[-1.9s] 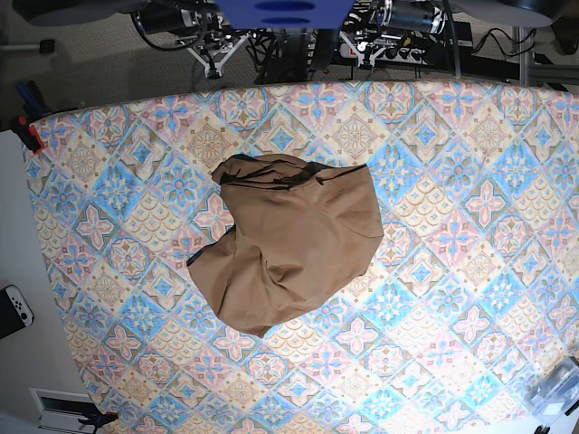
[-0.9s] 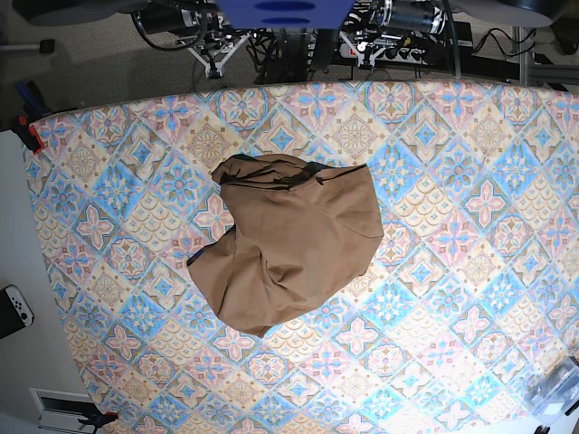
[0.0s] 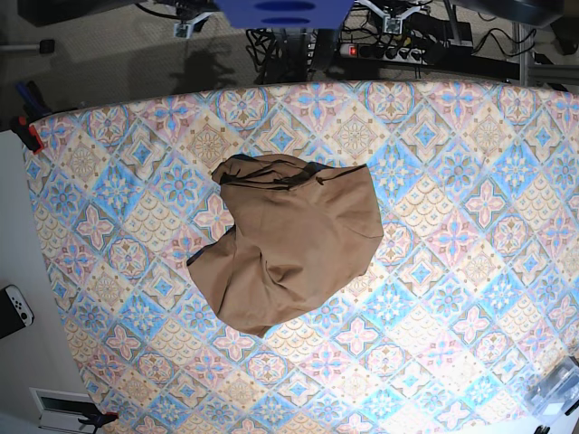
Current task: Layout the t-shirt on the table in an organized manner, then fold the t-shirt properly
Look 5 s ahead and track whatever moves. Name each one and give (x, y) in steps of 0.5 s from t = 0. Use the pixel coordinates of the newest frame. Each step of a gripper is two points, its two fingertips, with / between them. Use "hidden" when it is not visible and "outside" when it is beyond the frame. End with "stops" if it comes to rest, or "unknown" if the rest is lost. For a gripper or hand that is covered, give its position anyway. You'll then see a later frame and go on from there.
brown t-shirt: (289, 241) (289, 241) (289, 241) (289, 241) (289, 241) (289, 241) (289, 241) (288, 241) (284, 245) (325, 232) (358, 220)
robot's left gripper: (380, 38)/(379, 38) (394, 47)/(394, 47) (403, 54)/(402, 54) (416, 87)/(415, 87) (432, 160)/(418, 158) (400, 186)/(379, 175) (376, 207)/(357, 193) (361, 204)/(351, 196) (329, 232)/(328, 231) (459, 224)/(458, 223) (489, 169)/(488, 169)
robot's right gripper: (195, 25)/(195, 25) (175, 24)/(175, 24) (162, 31)/(162, 31) (161, 59)/(161, 59) (210, 85)/(210, 85) (222, 113)/(205, 113) (216, 105)/(199, 107) (215, 105)/(198, 107) (215, 104)/(198, 106) (213, 138)/(196, 140) (262, 165)/(245, 169)

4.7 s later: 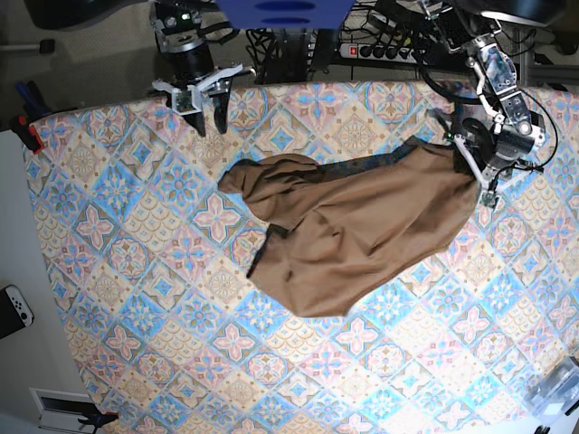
brown t-shirt: (355, 222) (360, 219) (365, 217) (364, 216) (361, 216) (358, 216) (351, 221) (343, 227) stops
robot's left gripper: (479, 182)/(478, 181) (489, 164)/(488, 164) (489, 161)/(487, 161) (488, 161)/(487, 161) (488, 162)/(487, 162) (467, 165)/(466, 165) (444, 206)/(443, 205) (446, 218)/(445, 217) (435, 157)/(435, 156) stops
robot's right gripper: (220, 124)/(203, 126) (271, 140)/(254, 145) (257, 161)/(241, 165) (247, 176)/(232, 180) (269, 162)/(255, 166) (213, 186)/(213, 186) (111, 209)/(111, 208) (122, 216)/(122, 216) (199, 207)/(177, 208) (197, 217)/(176, 218) (214, 201)/(193, 204)

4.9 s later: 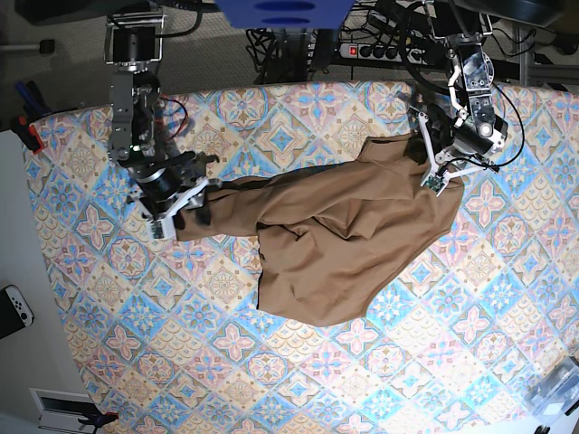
brown t-shirt: (341, 227) (342, 226) (310, 239) (255, 284) (251, 306) (270, 260) (283, 224) (282, 215) (285, 211) stops
robot's left gripper: (435, 158)/(434, 157) (435, 158)/(435, 158) (426, 184)/(425, 183) (413, 340)/(411, 339) (438, 391)/(436, 390) (417, 208)/(416, 207) (417, 137)/(416, 136) (417, 134)/(417, 133) (418, 128)/(417, 127) stops
robot's right gripper: (203, 211)/(182, 213) (220, 192)/(214, 193) (172, 208)/(170, 208) (111, 268)/(109, 268) (99, 316)/(97, 316) (135, 230)/(133, 229) (145, 177)/(143, 177) (136, 172)/(123, 169) (126, 177)/(113, 173) (116, 164)/(105, 160) (139, 156)/(127, 153)

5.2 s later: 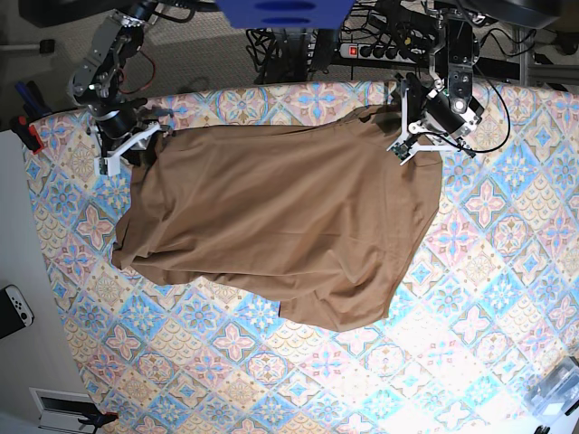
brown t-shirt: (287, 211) (280, 209) (271, 202) (271, 199) (271, 199) (272, 200) (272, 200) (267, 212) (259, 231) (266, 284) (254, 352)
robot's left gripper: (417, 128)/(416, 127) (417, 128)/(416, 127) (412, 126)/(411, 125) (403, 116)/(403, 115) (402, 122)/(401, 121) (414, 143)/(402, 131) (411, 125)/(402, 115) (408, 118)/(408, 117) (413, 190)/(412, 189) (437, 362)/(436, 362) outside
robot's right gripper: (153, 150)/(140, 148) (107, 137)/(106, 136) (101, 132)/(99, 131) (101, 132)/(99, 131) (101, 132)/(99, 132) (123, 141)/(116, 139) (121, 140)/(117, 139) (113, 133)/(111, 133) (91, 157)/(89, 157) (75, 295)/(73, 295) (98, 384)/(96, 384)

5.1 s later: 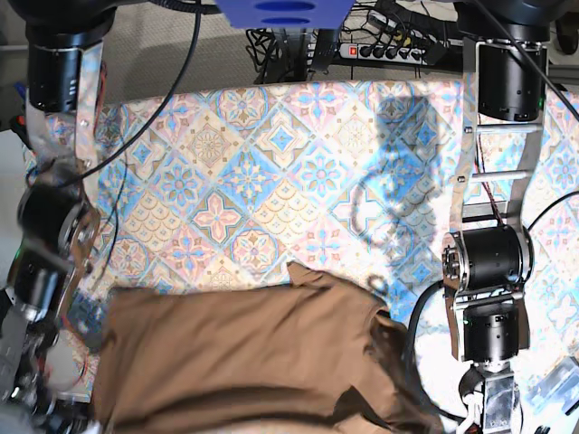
brown t-shirt: (251, 366) (303, 419) (244, 307) (276, 263) (276, 226) (271, 211) (269, 211) (268, 213) (267, 215) (265, 220) (265, 234)
robot's left gripper: outside outside (422, 311)/(422, 311) (423, 206)/(423, 206) (413, 123)/(413, 122) (408, 108)/(407, 108) (400, 104)/(400, 104) (398, 108)/(398, 108) (384, 135)/(384, 135) (373, 177)/(372, 177) (403, 208)/(403, 208)
robot's right gripper: (93, 426)/(91, 425) (57, 401)/(55, 400) (95, 248)/(93, 248) (121, 200)/(120, 200) (97, 168)/(96, 168) (90, 147)/(88, 147) (81, 157)/(79, 156) (80, 159)/(78, 159) (80, 164)/(78, 164) (80, 165)/(78, 165) (91, 208)/(89, 207)

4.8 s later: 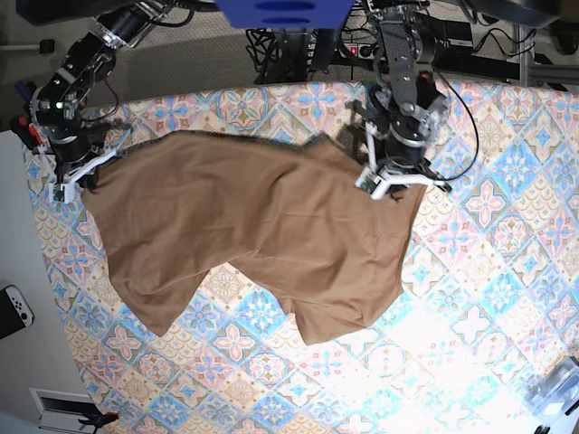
brown t-shirt: (263, 227) (267, 244) (268, 246) (268, 247) (269, 248) (270, 248) (276, 252) stops
robot's left gripper: (385, 197)/(385, 197) (415, 216)/(415, 216) (419, 222)/(419, 222) (421, 226)/(421, 226) (417, 226)/(417, 226) (417, 227)/(417, 226) (424, 225)/(423, 224) (430, 233)/(423, 229) (434, 230)/(416, 220) (446, 224)/(429, 215) (451, 220)/(434, 211)
robot's right gripper: (92, 172)/(90, 172) (97, 195)/(95, 195) (102, 193)/(100, 192) (115, 207)/(113, 207) (110, 215)/(108, 214) (113, 219)/(112, 218) (118, 240)/(117, 240) (127, 249)/(110, 247) (90, 234)/(73, 228) (116, 220)/(103, 213) (131, 218)/(120, 211)

